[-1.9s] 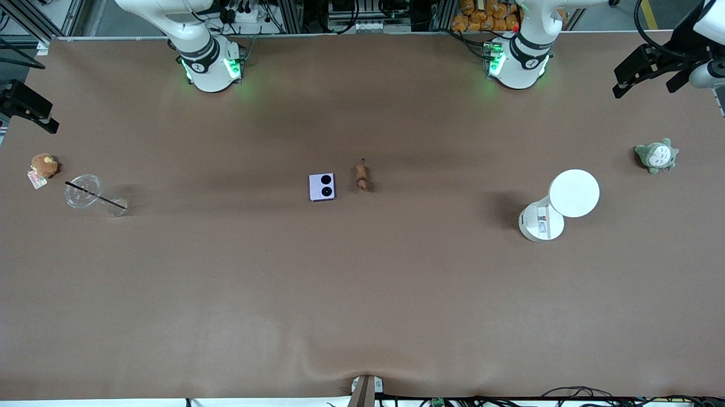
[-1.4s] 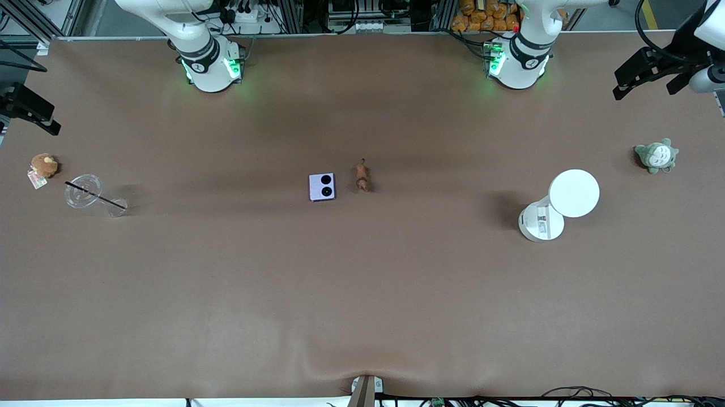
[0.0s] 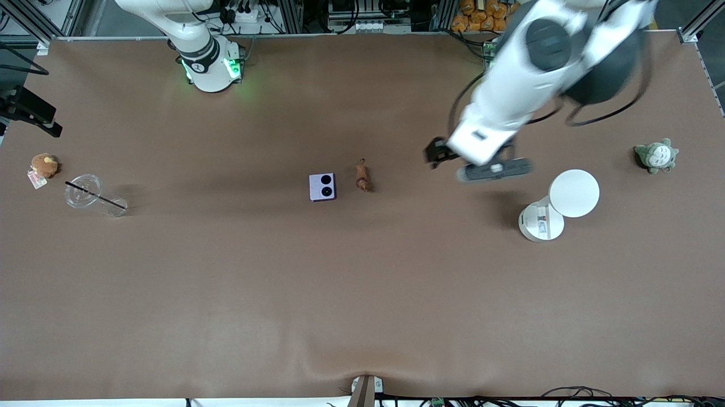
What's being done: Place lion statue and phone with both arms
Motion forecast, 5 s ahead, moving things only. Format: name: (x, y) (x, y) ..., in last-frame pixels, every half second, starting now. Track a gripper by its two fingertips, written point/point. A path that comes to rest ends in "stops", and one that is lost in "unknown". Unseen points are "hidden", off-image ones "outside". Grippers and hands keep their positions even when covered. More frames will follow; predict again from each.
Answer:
small brown lion statue: (361, 176) hidden hidden hidden hidden hidden hidden (502, 224) stops
robot's left gripper: (436, 165)/(475, 161) (367, 186)/(399, 180) (348, 180)/(376, 173) (358, 181)/(368, 178) (388, 200)/(400, 199) (463, 218)/(475, 218) (488, 226)/(500, 227) (498, 228)/(510, 229) (493, 227)/(515, 230) (504, 222)/(540, 226) (518, 211)/(560, 212)
robot's right gripper: (6, 132)/(59, 133) (7, 133)/(60, 134) (9, 134)/(61, 135) (14, 139)/(65, 140) (47, 151)/(94, 150) (98, 163)/(138, 159) (147, 172)/(185, 162) (201, 181)/(238, 172) (261, 190)/(295, 185) (287, 200)/(318, 195) (302, 199)/(330, 194)

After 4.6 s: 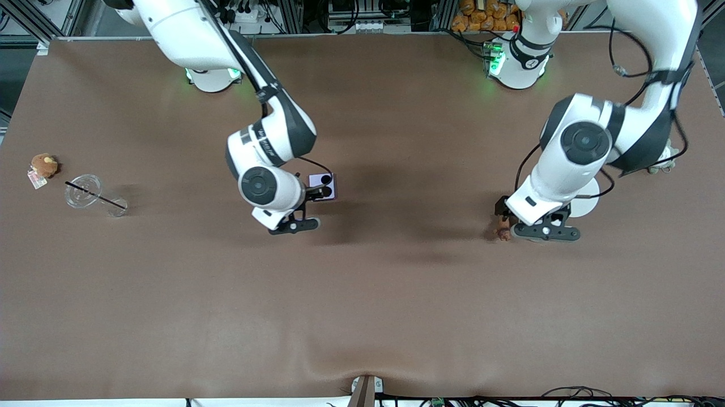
lavender folded phone: (322, 187) (322, 187) (322, 187) (322, 187) (322, 187) (322, 187) (306, 188) (249, 195) (182, 206) (154, 214) (156, 209)
robot's left gripper: (505, 220)/(542, 222) (524, 208)/(568, 209) (555, 185)/(603, 183) (586, 150)/(636, 145) (630, 125)/(678, 116) (622, 114)/(669, 106) (620, 117)/(667, 109) (618, 121)/(666, 115) stops
robot's right gripper: (291, 199)/(321, 194) (303, 198)/(331, 193) (307, 195)/(335, 190) (309, 192)/(336, 187) (310, 193)/(337, 188) (312, 191)/(335, 187) (304, 191)/(328, 187) (232, 198)/(258, 198) (167, 210)/(191, 209) (143, 219)/(164, 217) (147, 212)/(169, 210)

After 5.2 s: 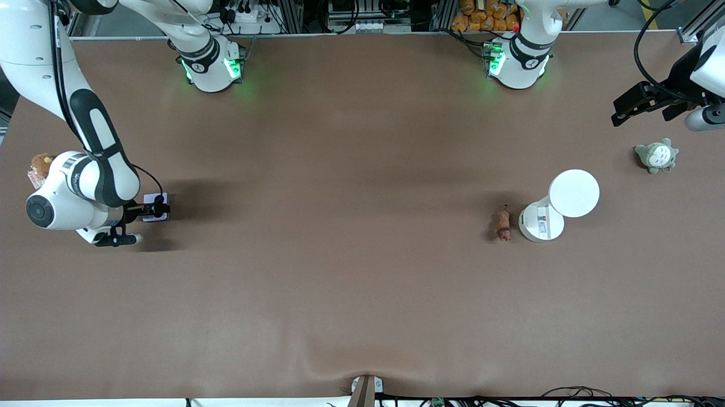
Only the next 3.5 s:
robot's right gripper: (145, 211)/(166, 209) (140, 212)/(165, 209) (110, 218)/(138, 214) (64, 221)/(99, 215) (44, 201)/(87, 194) outside/(50, 132) (16, 136)/(67, 129) (14, 142)/(67, 134)

